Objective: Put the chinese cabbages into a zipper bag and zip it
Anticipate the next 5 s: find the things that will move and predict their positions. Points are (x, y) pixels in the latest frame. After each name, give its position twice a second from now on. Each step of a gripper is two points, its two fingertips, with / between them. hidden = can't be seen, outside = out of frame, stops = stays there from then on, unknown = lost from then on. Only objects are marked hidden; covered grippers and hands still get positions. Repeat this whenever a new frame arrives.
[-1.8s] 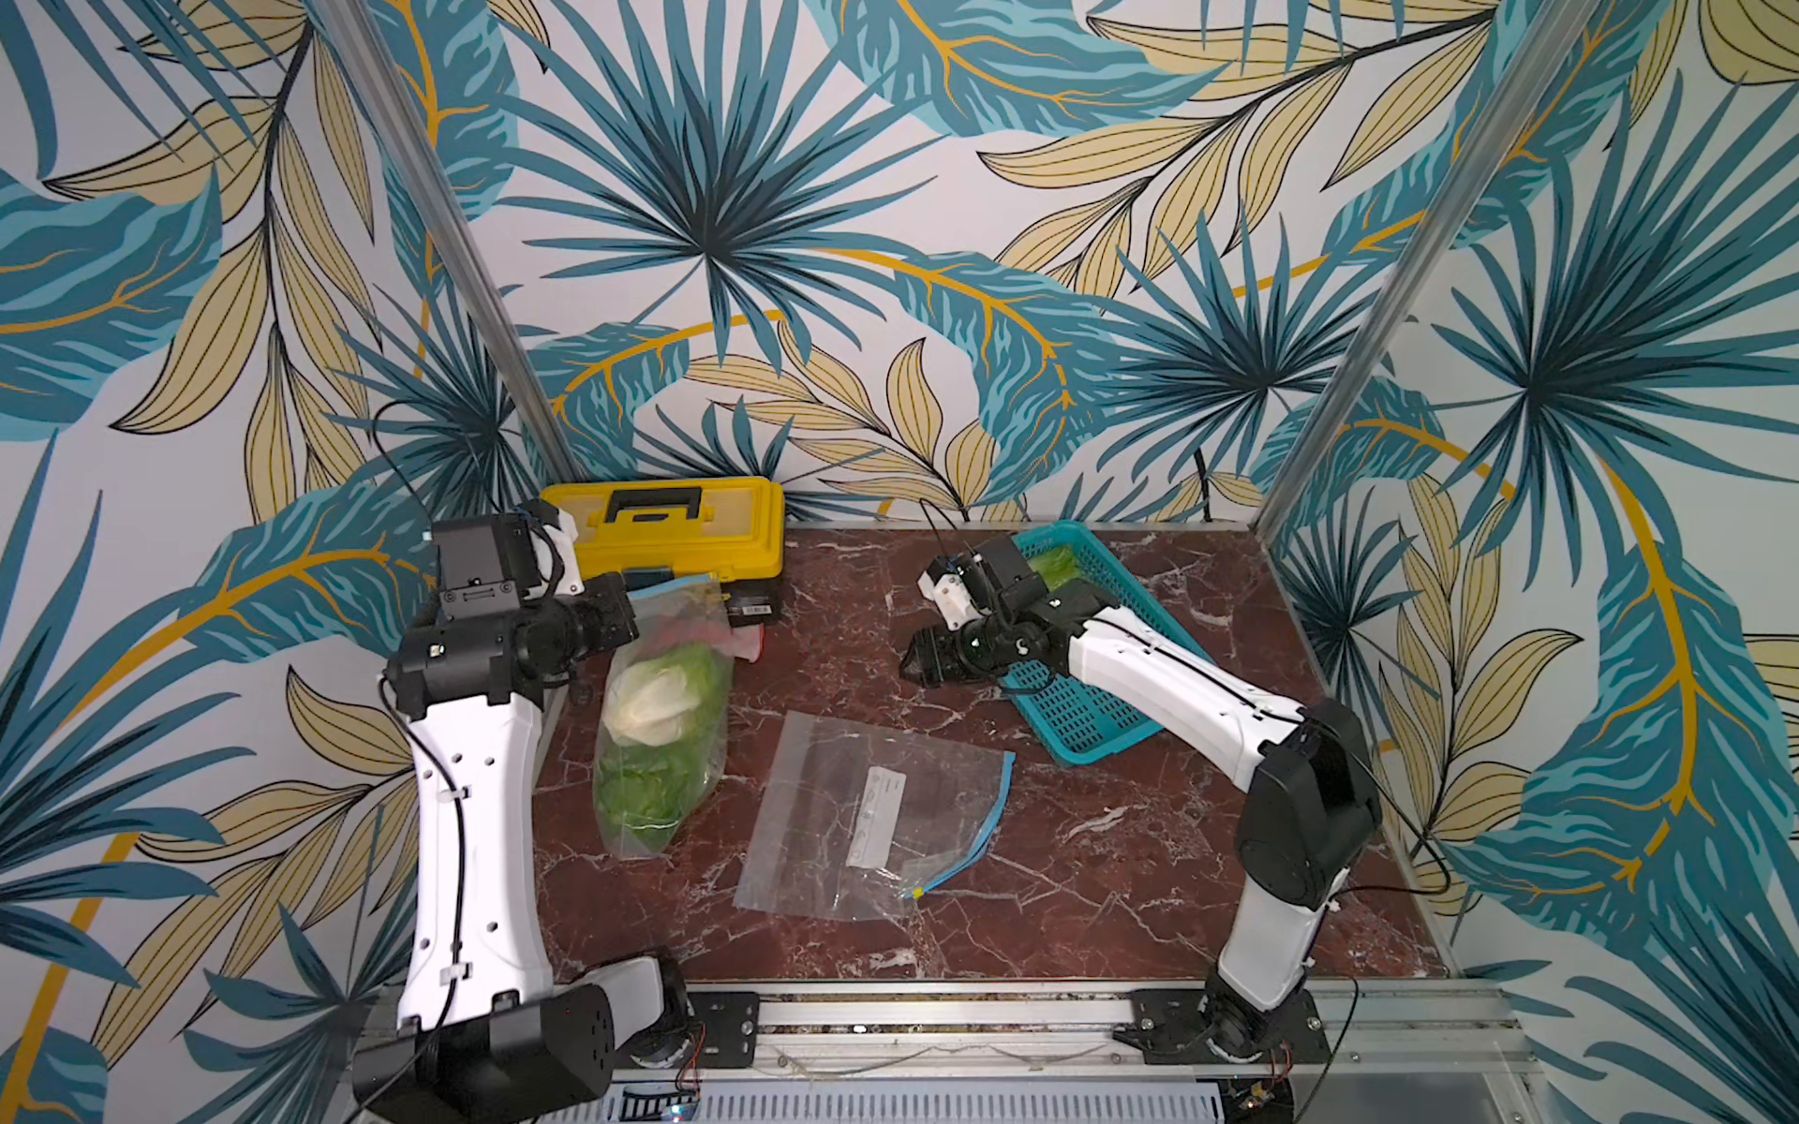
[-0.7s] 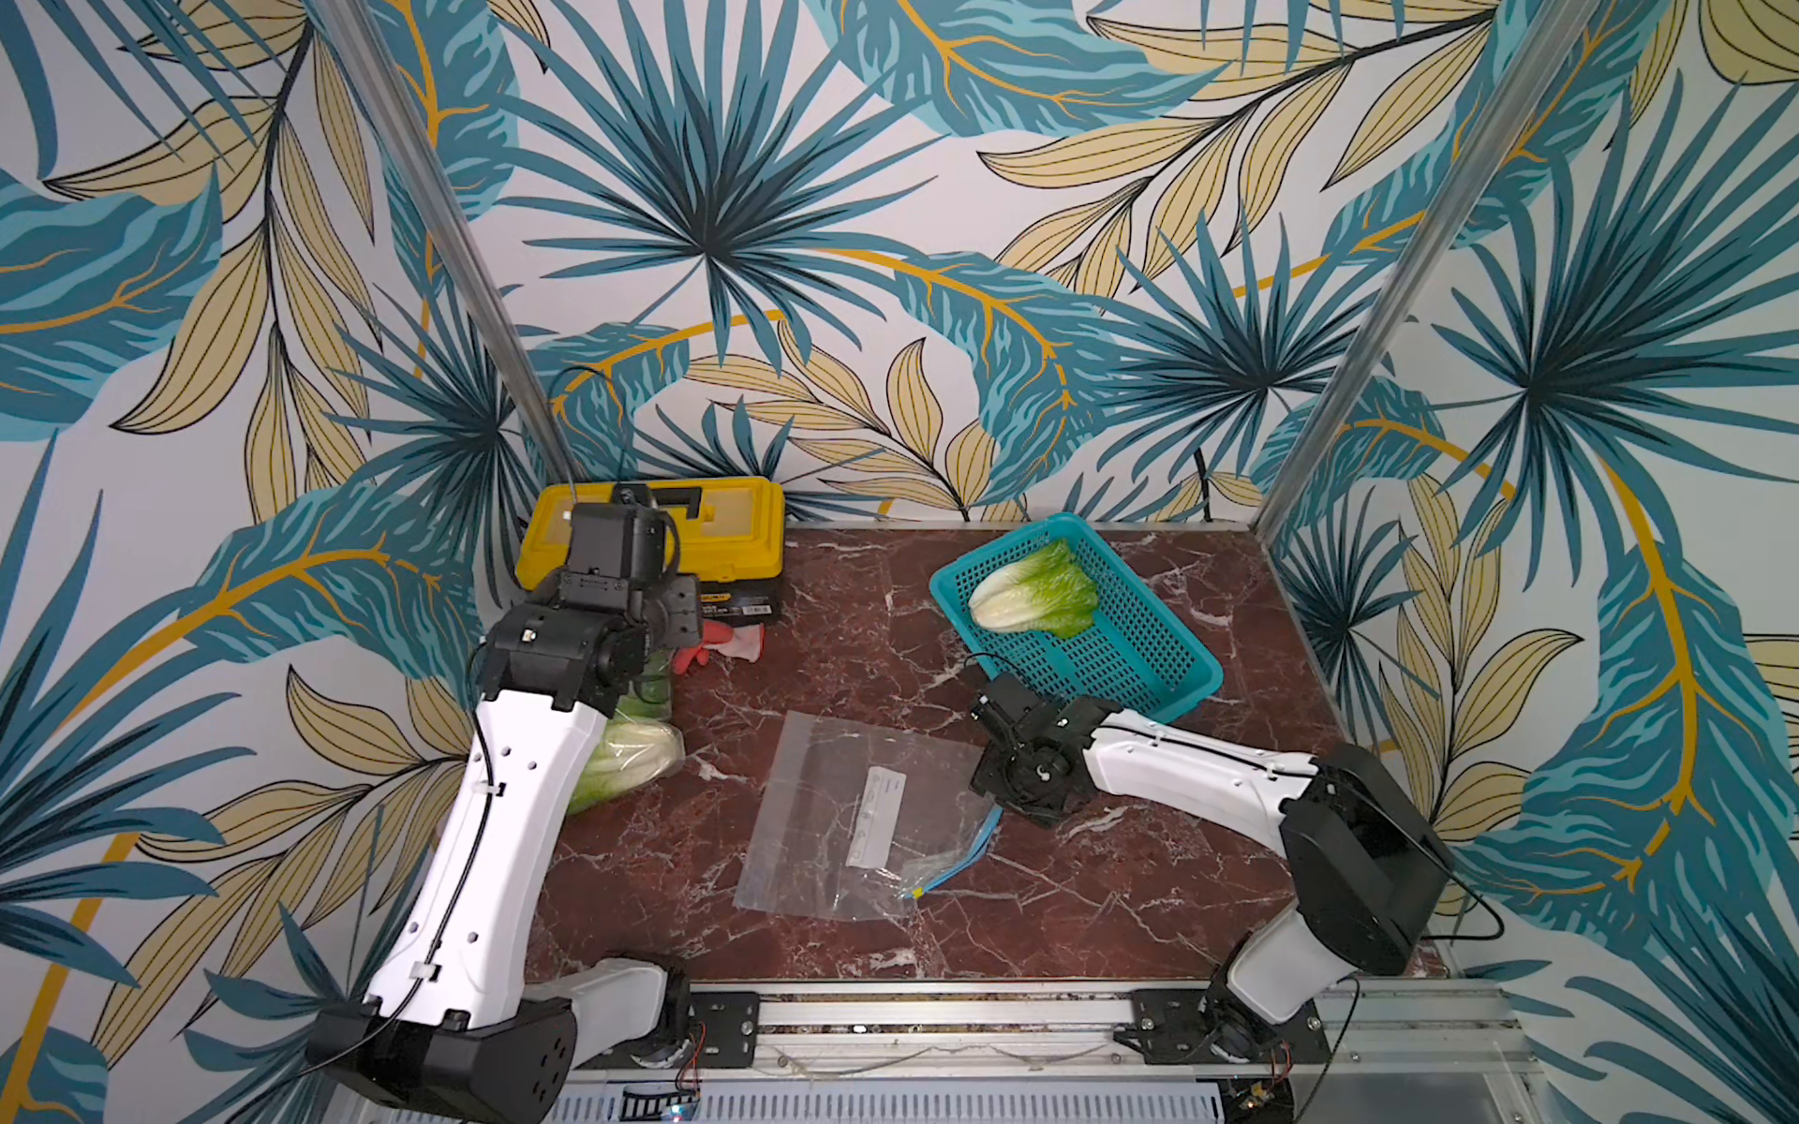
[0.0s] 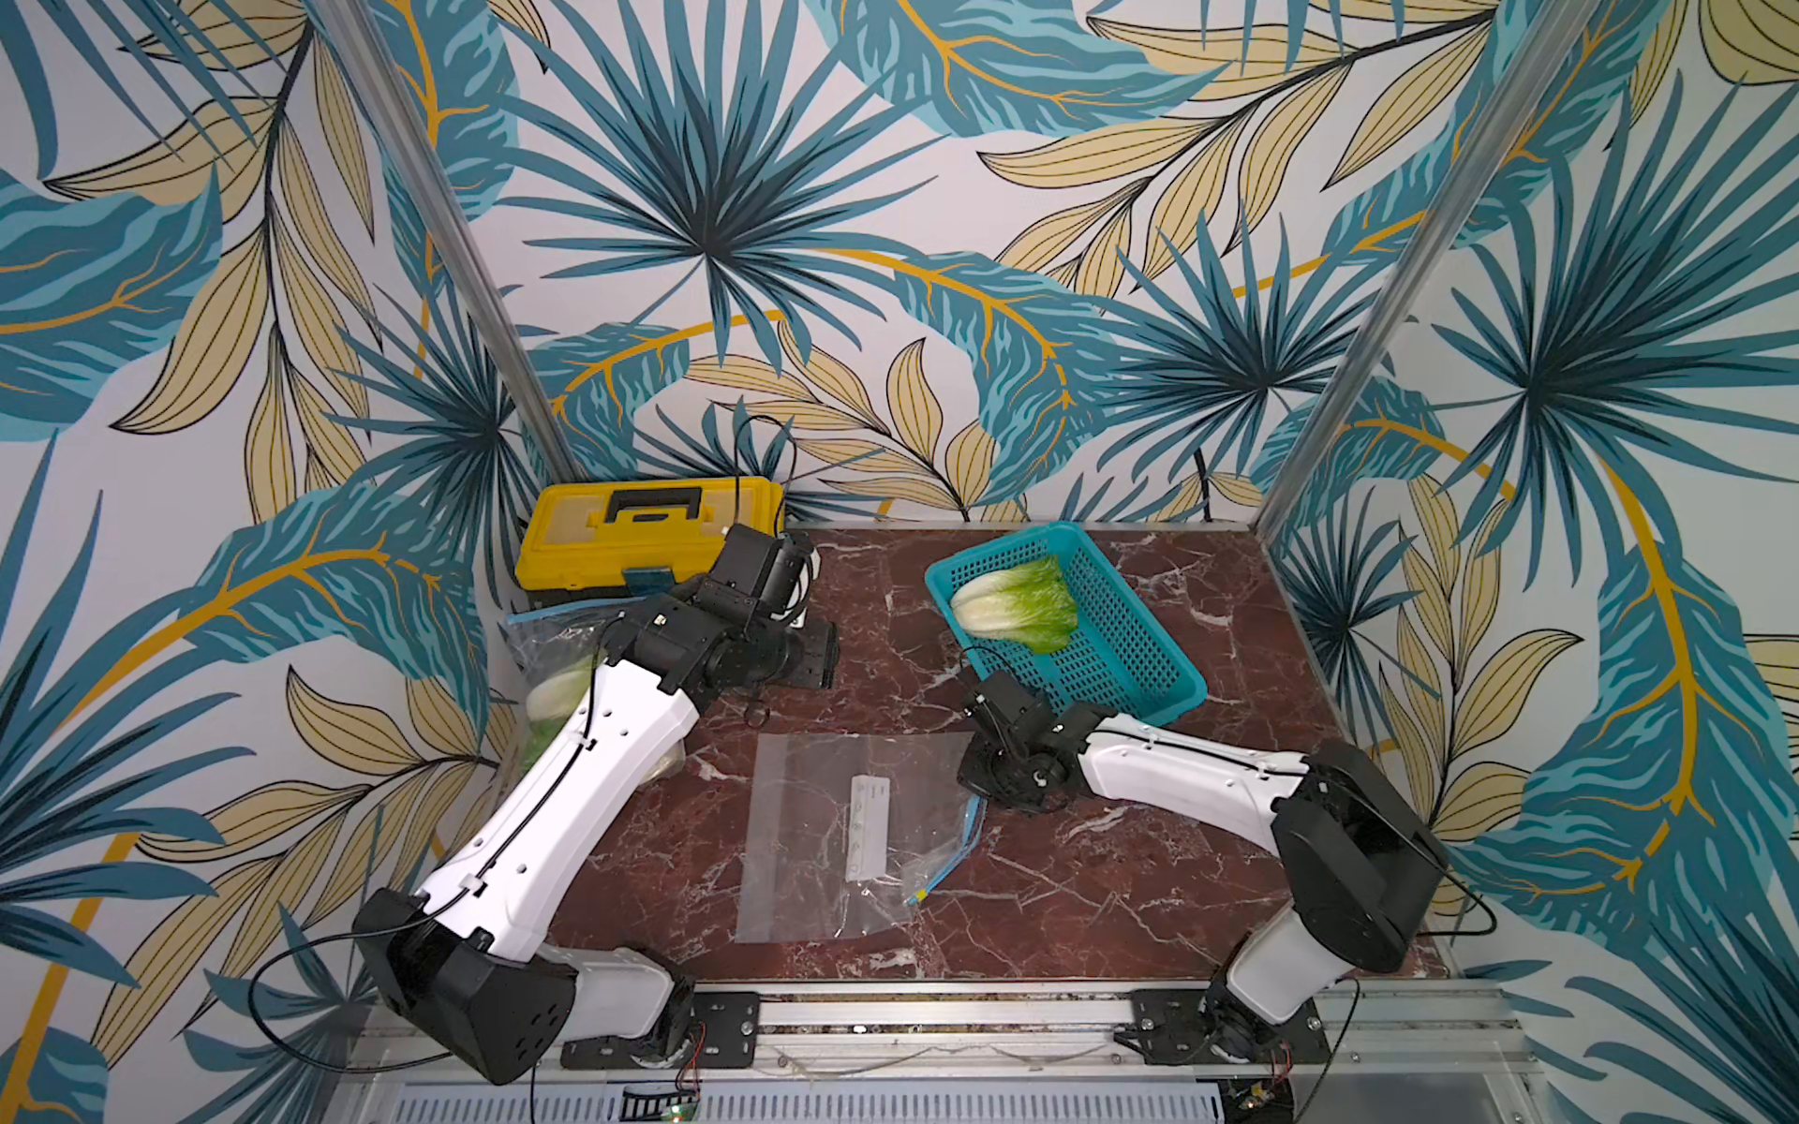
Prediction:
clear zipper bag with yellow slider: (857, 829) (889, 817) (906, 795) (902, 746) (908, 701) (922, 705) (919, 688) (900, 670) stops
chinese cabbage: (1018, 604) (1018, 601) (1019, 600) (1021, 601) (1022, 601) (1020, 601) (1018, 601) (1019, 603) (1020, 604) (1023, 598) (1037, 569)
left gripper: (835, 641)/(829, 677) (916, 695)/(907, 725) (958, 718)/(950, 737) (942, 689)/(938, 700) (935, 661)/(932, 672) (944, 652)/(942, 663) (930, 643)/(928, 655) (912, 625)/(909, 636) stops
right gripper: (970, 781)/(981, 792) (959, 720)/(967, 731) (952, 670)/(959, 683) (965, 623)/(974, 645) (975, 595)/(986, 624) (953, 607)/(959, 627) (978, 635)/(984, 646) (1019, 604)/(1037, 634) (1047, 578)/(1071, 626) (1033, 572)/(1042, 629) (1054, 552)/(1066, 600)

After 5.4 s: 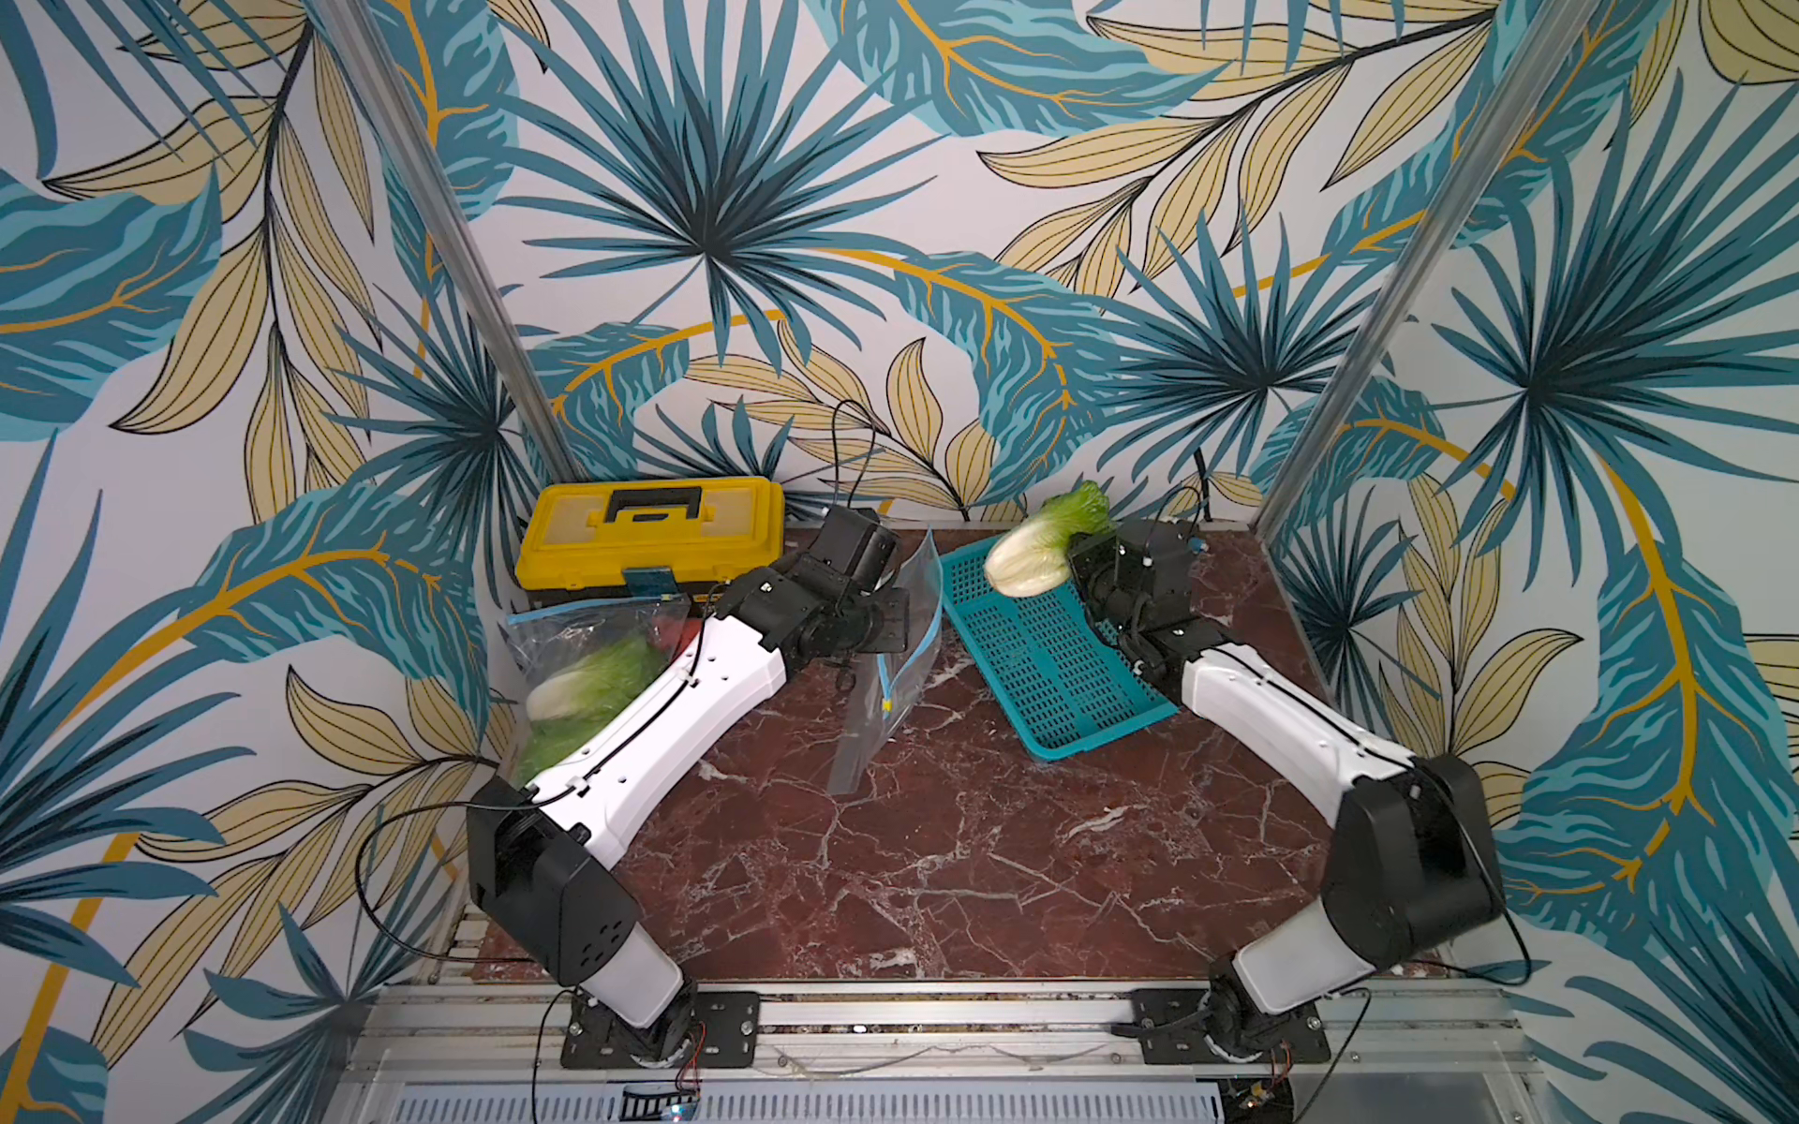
clear zipper bag with yellow slider: (891, 663) (895, 673) (898, 682) (929, 680) (979, 671) (970, 655) (946, 638) (943, 625) (944, 613) stops
chinese cabbage: (1048, 545) (1026, 558) (1004, 571) (996, 574) (998, 571) (1001, 597) (1006, 631) (1014, 625) (1023, 610) (981, 622) (982, 619)
left gripper: (905, 618)/(902, 629) (926, 605)/(925, 617) (947, 592)/(947, 604) (961, 585)/(961, 597) (971, 582)/(971, 594) (976, 584)/(976, 594) (980, 587)/(980, 595) (989, 575)/(989, 583) (998, 559)/(998, 568) stops
right gripper: (1071, 537)/(1085, 576) (1032, 566)/(1057, 578) (994, 595)/(1029, 581) (979, 599)/(1019, 577) (981, 584)/(1022, 569) (1042, 604)/(1073, 610) (1118, 632)/(1134, 664) (1113, 620)/(1117, 666) (1088, 599)/(1079, 655) (1034, 606)/(1029, 646) (1017, 601)/(1018, 627)

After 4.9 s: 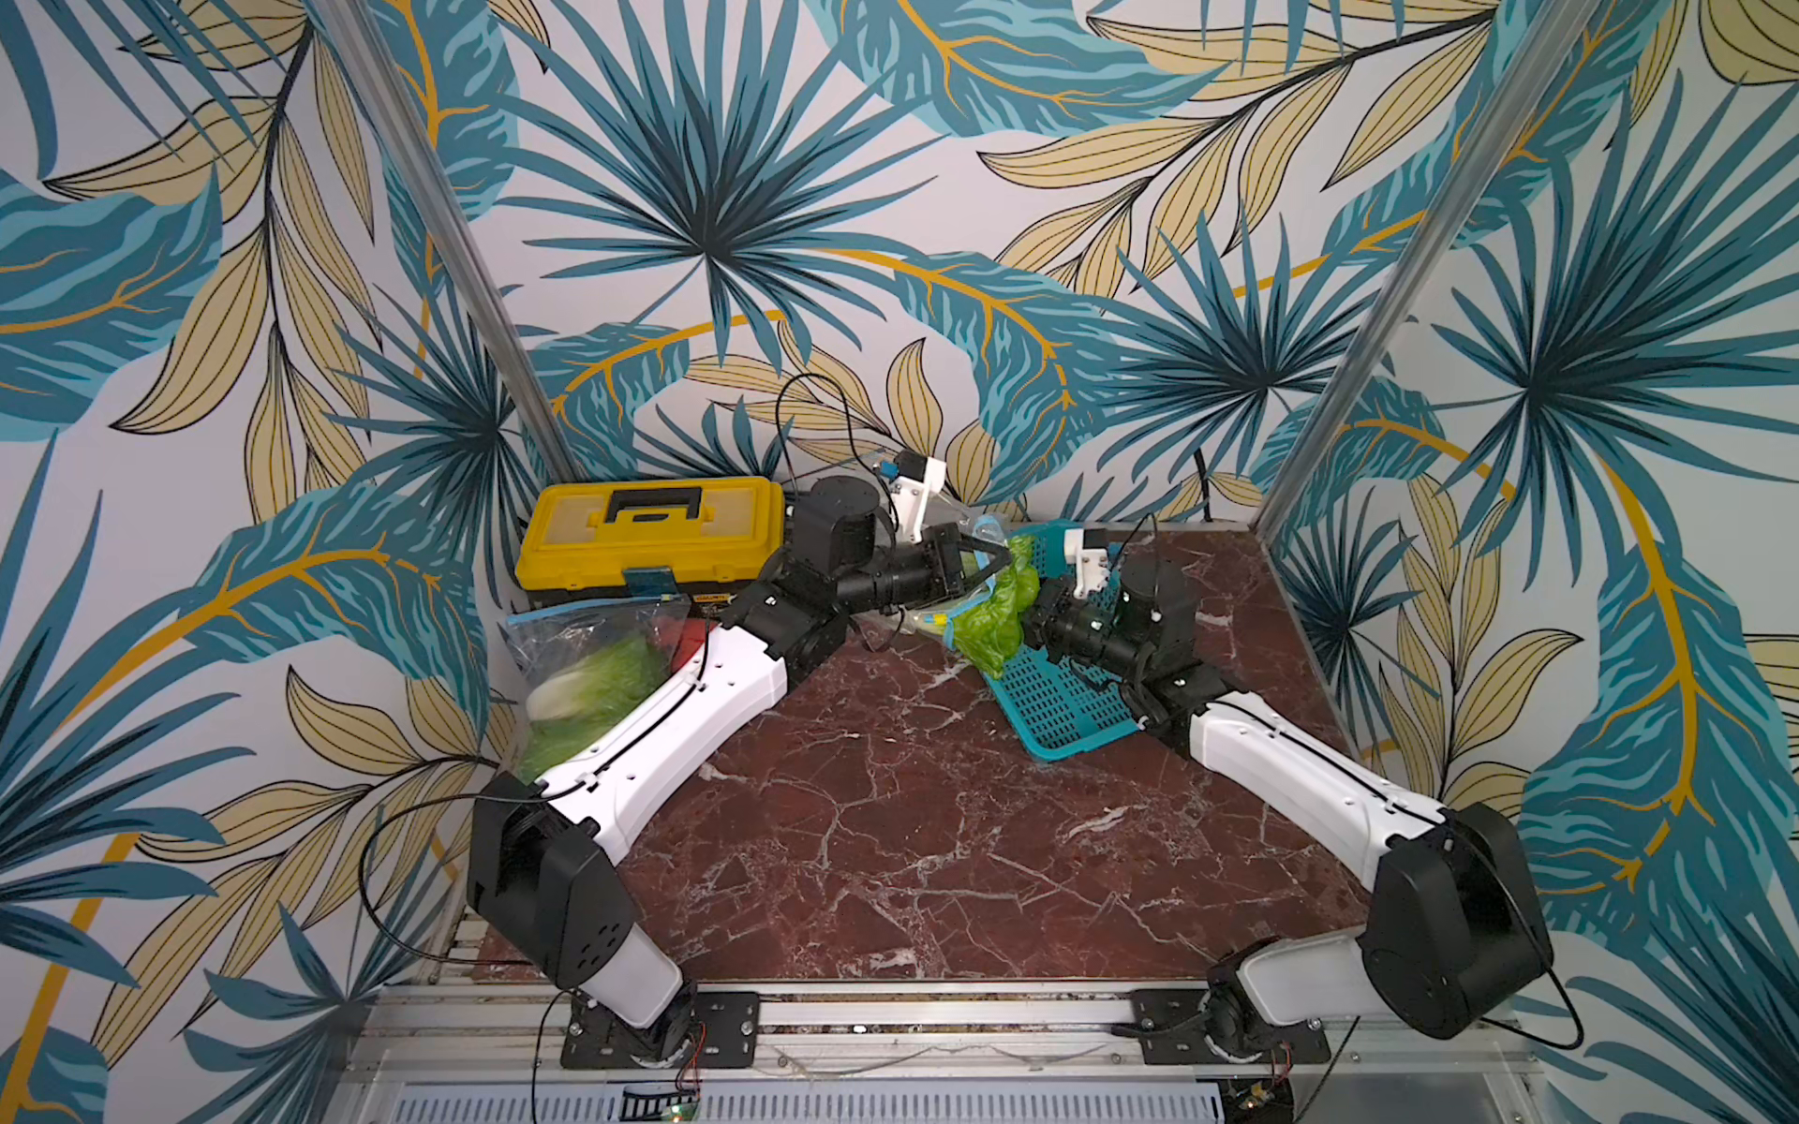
clear zipper bag with yellow slider: (947, 593) (953, 646) (876, 689) (869, 672) (870, 589) (834, 565) (851, 617) (896, 633) (955, 644) (926, 682) (861, 742)
chinese cabbage: (981, 613) (987, 646) (950, 691) (930, 688) (910, 646) (892, 604) (897, 624) (969, 621) (1019, 616) (984, 652) (903, 709)
left gripper: (1006, 554)/(1006, 562) (959, 596)/(959, 604) (947, 642)/(947, 651) (938, 645)/(938, 654) (944, 641)/(944, 650) (935, 638)/(935, 646) (936, 588)/(936, 596) (957, 566)/(957, 574) (997, 564)/(997, 572) (975, 593)/(975, 602) (900, 647)/(900, 656)
right gripper: (1020, 604)/(1020, 632) (1003, 590)/(1006, 607) (984, 634)/(988, 653) (961, 673)/(964, 696) (942, 678)/(946, 696) (935, 649)/(940, 665) (964, 602)/(970, 628) (1087, 609)/(1098, 646) (1054, 655)/(1062, 686) (1041, 632)/(1038, 672) (940, 665)/(940, 691)

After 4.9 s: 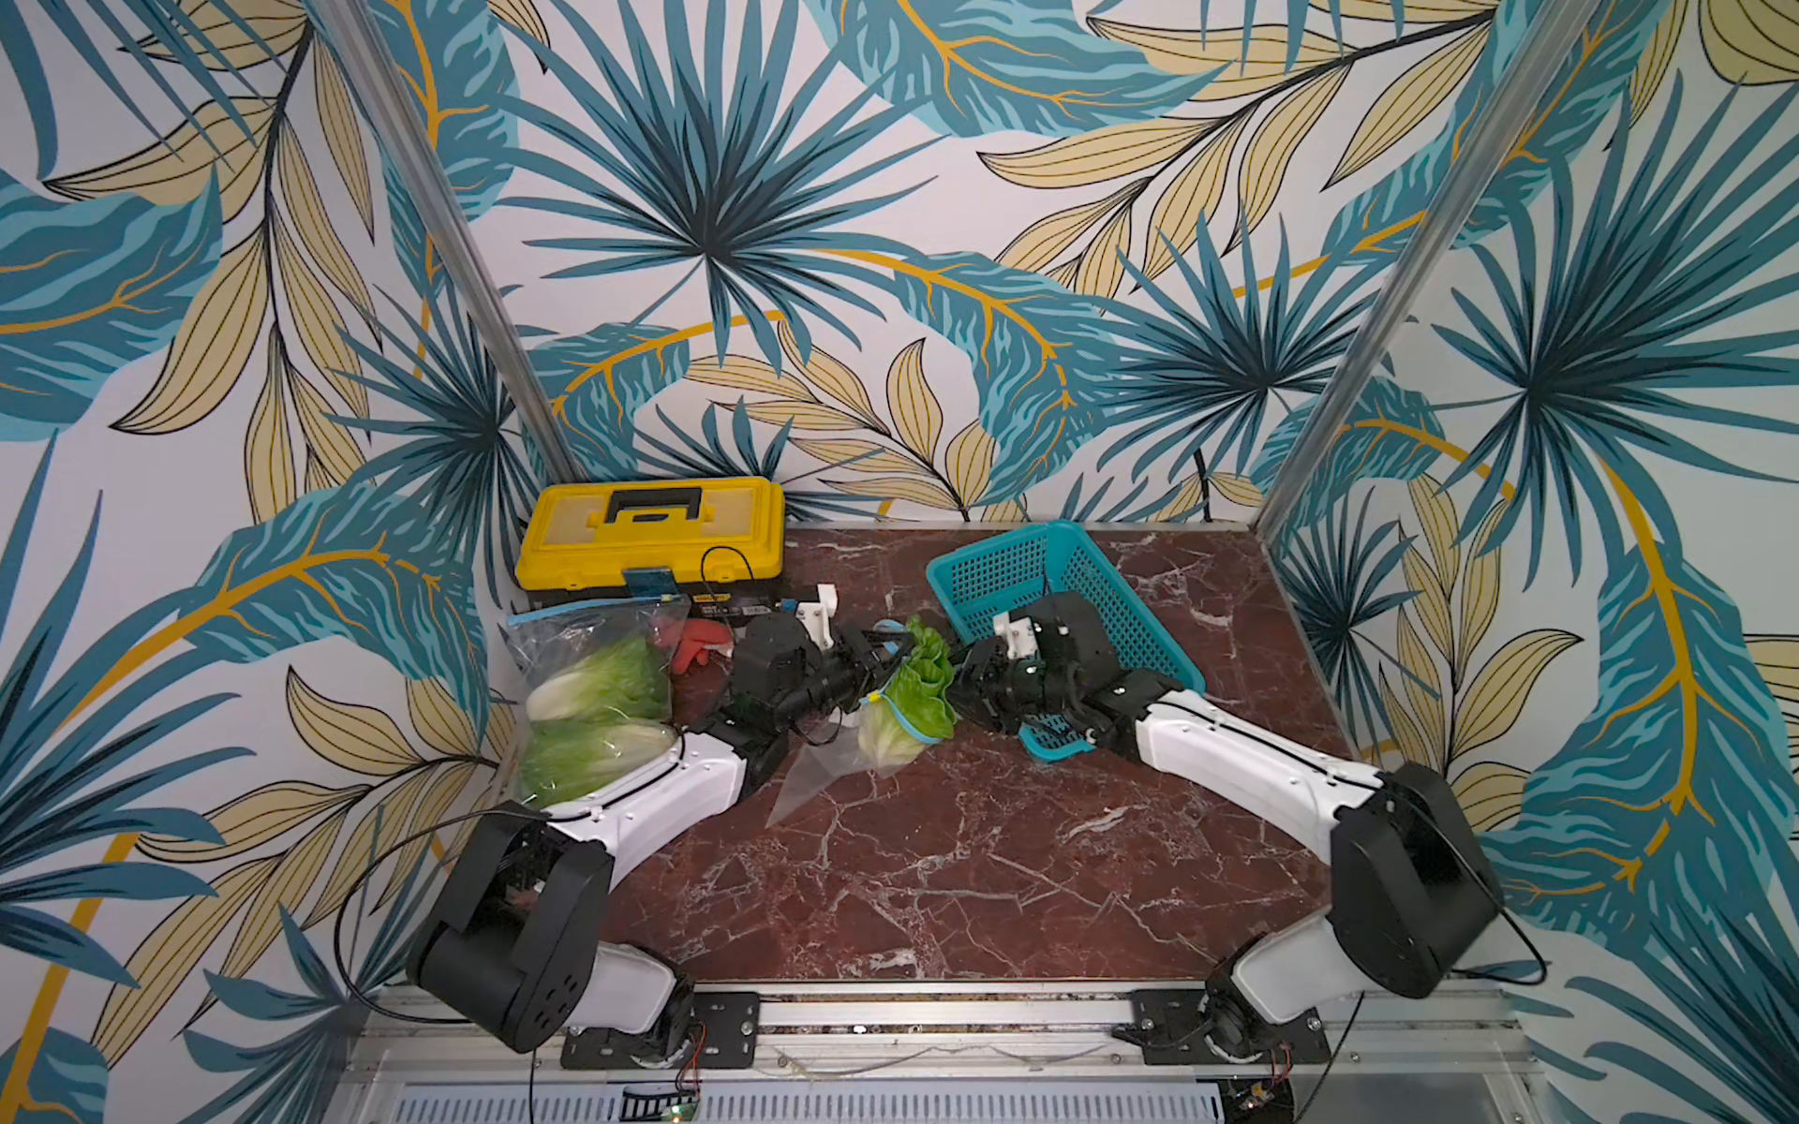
clear zipper bag with yellow slider: (866, 733) (840, 777) (817, 823) (832, 843) (832, 840) (832, 840) (828, 832) (815, 827) (800, 824) (829, 815) (908, 728)
chinese cabbage: (908, 700) (881, 748) (857, 787) (874, 790) (874, 787) (874, 798) (870, 802) (855, 804) (839, 802) (857, 781) (897, 643)
left gripper: (908, 641)/(908, 649) (868, 676)/(868, 685) (827, 725)/(827, 736) (832, 745)/(832, 753) (832, 745)/(832, 753) (840, 745)/(840, 753) (843, 747)/(843, 755) (842, 744)/(842, 753) (839, 738)/(839, 747) (846, 725)/(846, 733) (855, 643)/(855, 652)
right gripper: (953, 666)/(950, 694) (891, 666)/(900, 687) (861, 699)/(873, 717) (933, 697)/(947, 719) (916, 745)/(922, 781) (925, 764)/(930, 804) (919, 774)/(926, 810) (901, 783)/(910, 817) (881, 787)/(888, 814) (891, 770)/(897, 784) (939, 688)/(942, 700)

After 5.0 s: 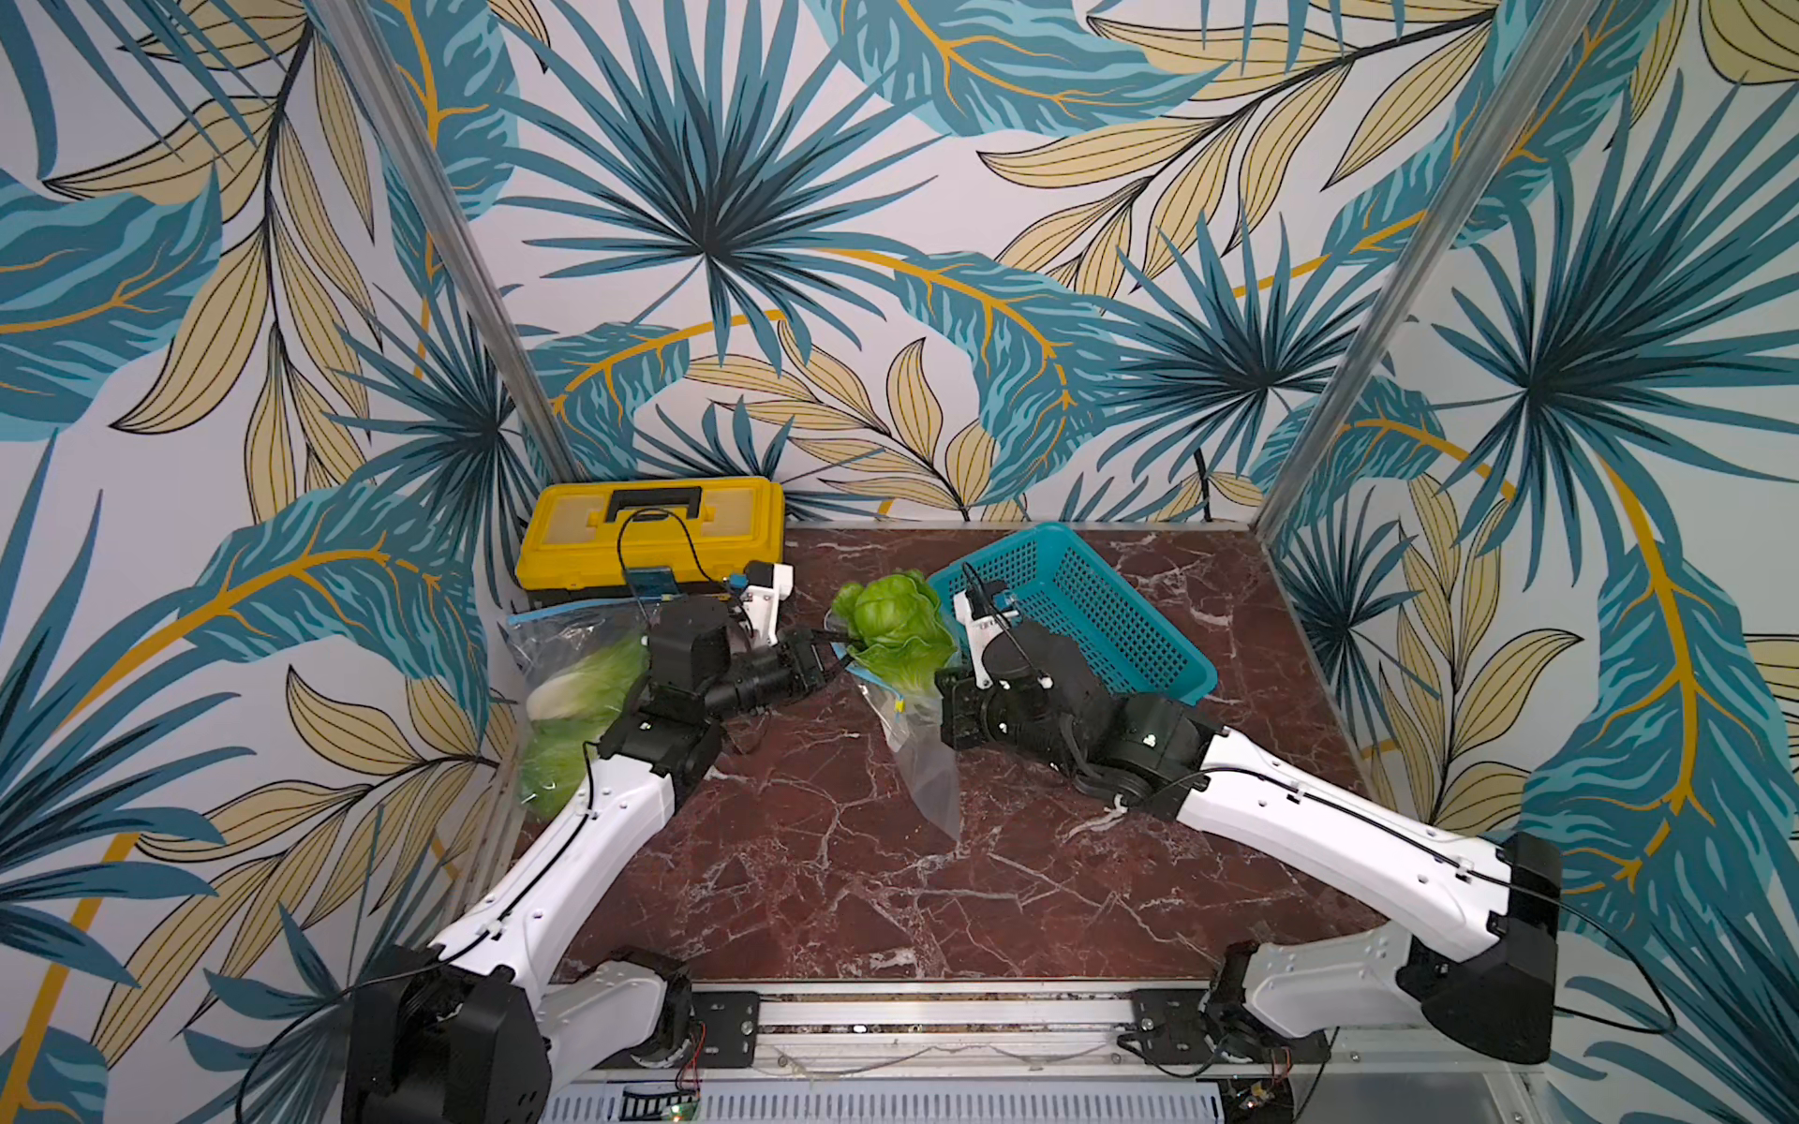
clear zipper bag with yellow slider: (908, 728) (902, 733) (923, 762) (927, 777) (929, 787) (930, 795) (908, 697) (910, 680) (918, 686) (922, 686) (905, 679)
chinese cabbage: (897, 643) (908, 638) (905, 714) (902, 738) (899, 751) (897, 761) (899, 698) (909, 695) (920, 710) (924, 715) (902, 711)
left gripper: (855, 643)/(855, 652) (866, 641)/(866, 652) (858, 704)/(855, 715) (850, 731)/(847, 742) (844, 745)/(841, 756) (840, 753)/(838, 764) (852, 669)/(851, 680) (860, 656)/(857, 675) (866, 665)/(859, 693) (875, 668)/(867, 694) (881, 655)/(874, 674)
right gripper: (939, 688)/(942, 700) (953, 674)/(956, 686) (919, 706)/(927, 701) (916, 713)/(925, 714) (913, 715)/(921, 724) (902, 731)/(913, 752) (922, 661)/(927, 677) (934, 635)/(938, 648) (941, 625)/(946, 637) (943, 616)/(949, 627) (942, 607)/(946, 618)

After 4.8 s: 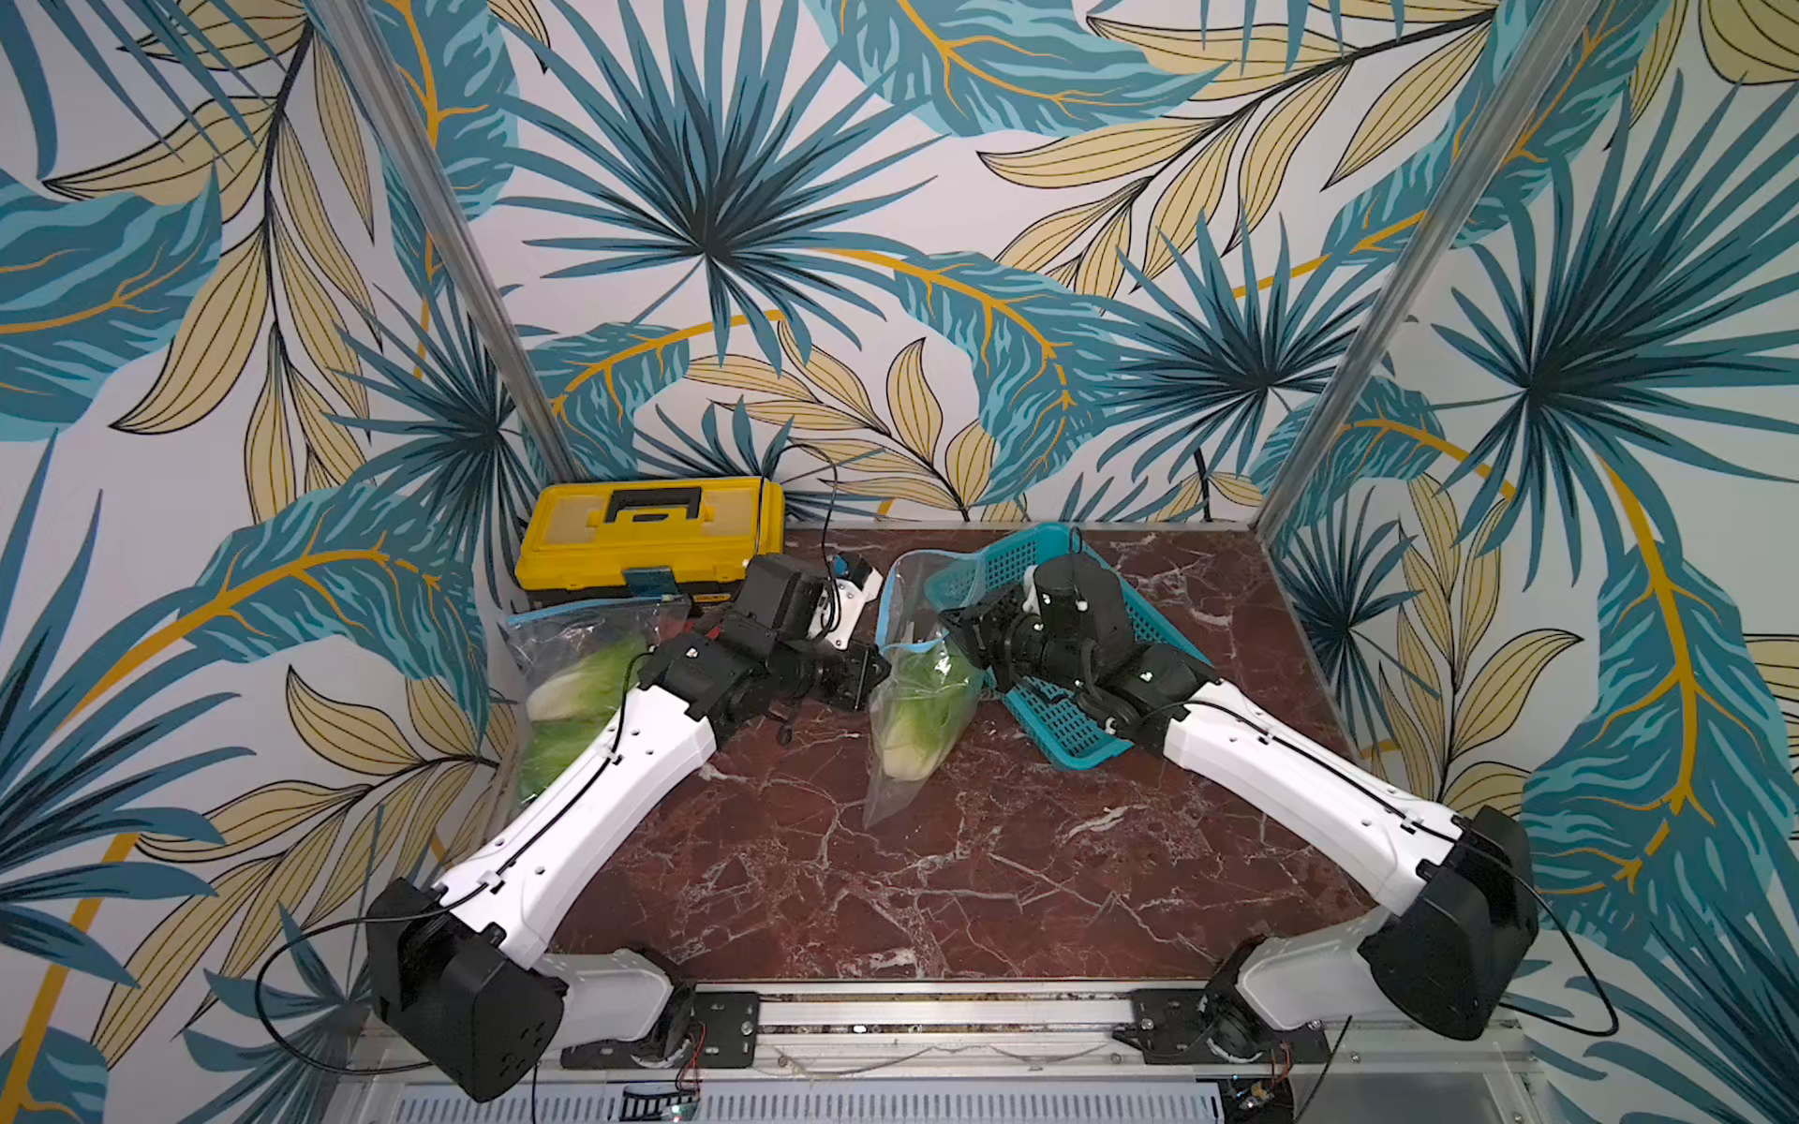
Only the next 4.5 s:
clear zipper bag with yellow slider: (922, 683) (880, 674) (893, 698) (905, 723) (913, 756) (895, 766) (924, 715) (929, 720) (928, 741) (920, 733)
chinese cabbage: (922, 714) (871, 708) (892, 732) (905, 754) (915, 779) (900, 792) (925, 745) (938, 751) stops
right gripper: (942, 613)/(947, 624) (942, 599)/(944, 610) (943, 631)/(948, 642) (940, 655)/(946, 666) (925, 665)/(931, 676) (923, 688)/(925, 707) (938, 710)/(945, 723) (935, 696)/(941, 707) (929, 694)/(932, 707) (928, 682)/(932, 694)

